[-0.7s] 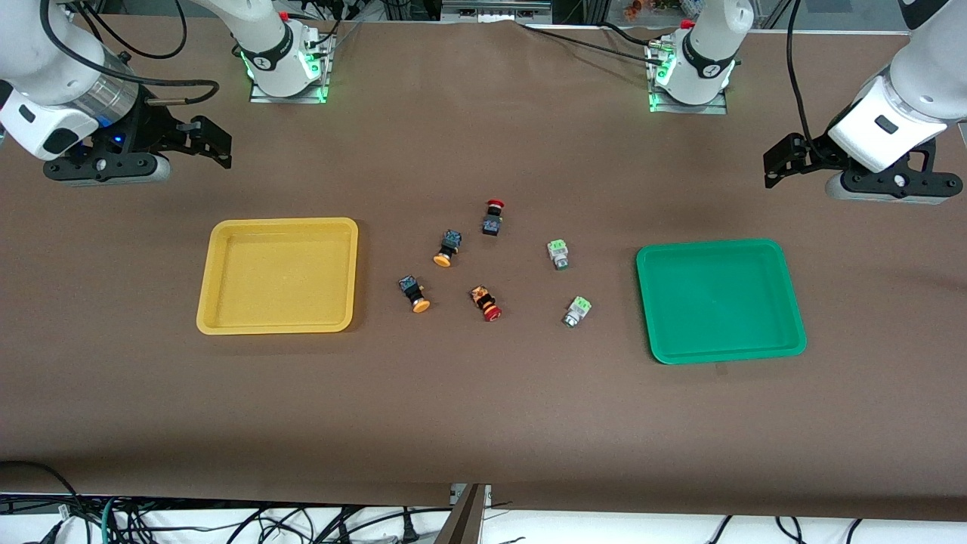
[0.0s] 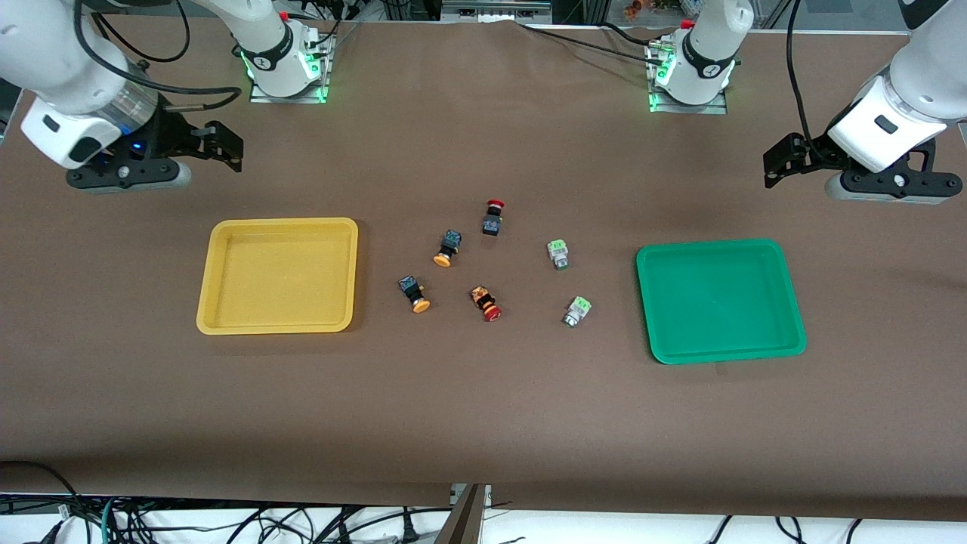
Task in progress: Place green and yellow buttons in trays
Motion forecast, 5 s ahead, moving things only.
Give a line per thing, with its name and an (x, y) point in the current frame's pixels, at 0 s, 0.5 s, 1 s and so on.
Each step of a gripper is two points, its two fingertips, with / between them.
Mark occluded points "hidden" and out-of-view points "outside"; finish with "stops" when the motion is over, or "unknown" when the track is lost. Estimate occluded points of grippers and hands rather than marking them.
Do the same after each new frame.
yellow-capped black button: (414, 293) (414, 293) (414, 293) (414, 293) (410, 297) (352, 301) (308, 287) (287, 280) stops
green and white button: (577, 311) (577, 311) (577, 311) hidden hidden hidden hidden hidden (710, 308) stops
robot's left gripper: (768, 182)/(829, 186) (736, 177)/(793, 183) (639, 255)/(686, 262) (572, 306)/(613, 314) (558, 305)/(595, 318) (574, 313)/(592, 318) (671, 305)/(689, 313) (694, 306)/(715, 320) (602, 264)/(642, 280) (531, 243)/(569, 241) (542, 246)/(564, 245)
robot's right gripper: (180, 174)/(238, 169) (268, 221)/(318, 213) (351, 274)/(392, 266) (388, 287)/(426, 281) (398, 287)/(416, 284) (337, 289)/(355, 284) (271, 271)/(289, 266) (259, 271)/(298, 264) (348, 245)/(385, 252) (414, 232)/(446, 247) (436, 237)/(460, 248)

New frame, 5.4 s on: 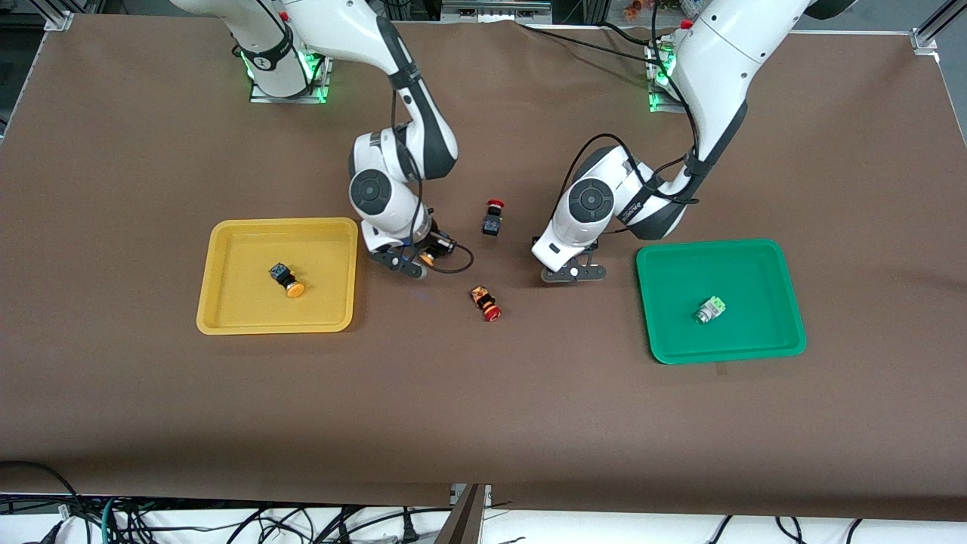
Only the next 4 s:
yellow-capped black button: (432, 246) (339, 257) (330, 265) (322, 273) stops
robot's left gripper: (550, 254)/(567, 253) (644, 262)/(664, 266) (740, 288)/(758, 295) (739, 300)/(771, 317) (756, 248)/(809, 273) (788, 200)/(850, 206) (777, 192)/(838, 198) stops
robot's right gripper: (429, 244)/(444, 250) (339, 256)/(357, 257) (311, 265)/(328, 266) (316, 265)/(342, 265) (301, 258)/(341, 256) (259, 215)/(309, 211) (248, 230)/(298, 226) (218, 242)/(270, 237) (162, 210)/(217, 202)

